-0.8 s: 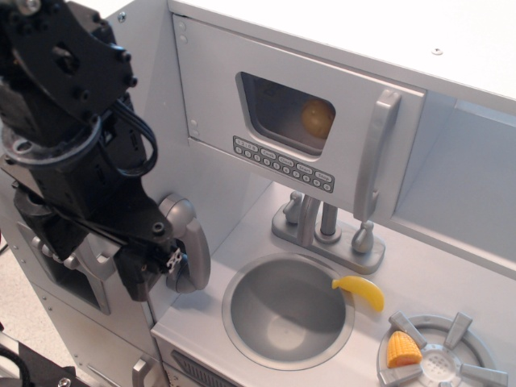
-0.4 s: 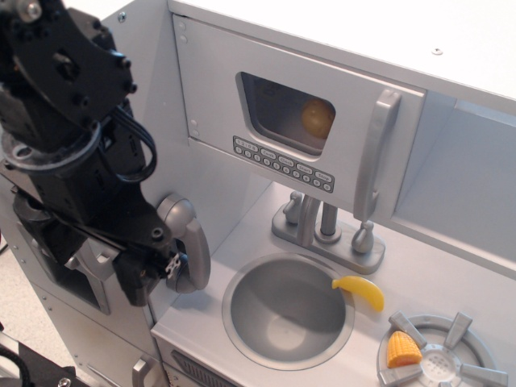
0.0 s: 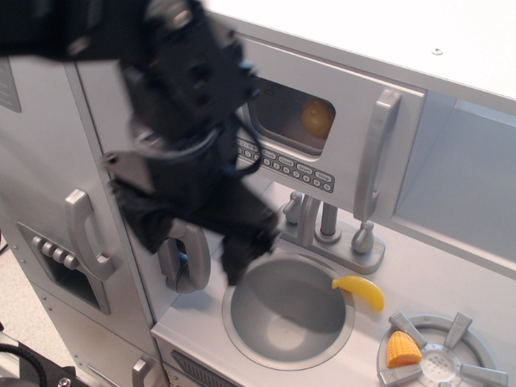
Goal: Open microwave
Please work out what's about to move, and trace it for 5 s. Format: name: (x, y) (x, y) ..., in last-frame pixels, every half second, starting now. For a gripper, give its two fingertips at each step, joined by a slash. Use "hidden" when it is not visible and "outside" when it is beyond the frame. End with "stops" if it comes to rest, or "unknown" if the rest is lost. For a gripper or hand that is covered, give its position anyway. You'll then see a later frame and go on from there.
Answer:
white microwave door: (295, 116) (295, 116) (295, 116) (295, 116) (295, 117) (284, 129) (273, 140) (273, 140) (273, 140) (273, 140) (242, 150)
black robot gripper: (152, 252)/(233, 285) (279, 196)/(360, 219) (327, 172)/(406, 192) (350, 167)/(415, 185) (352, 175)/(389, 185) (315, 200)/(340, 207) (247, 243)/(295, 261) (291, 279)/(375, 311) (392, 262)/(482, 294) (418, 192)/(498, 214) (316, 177)/(396, 193)

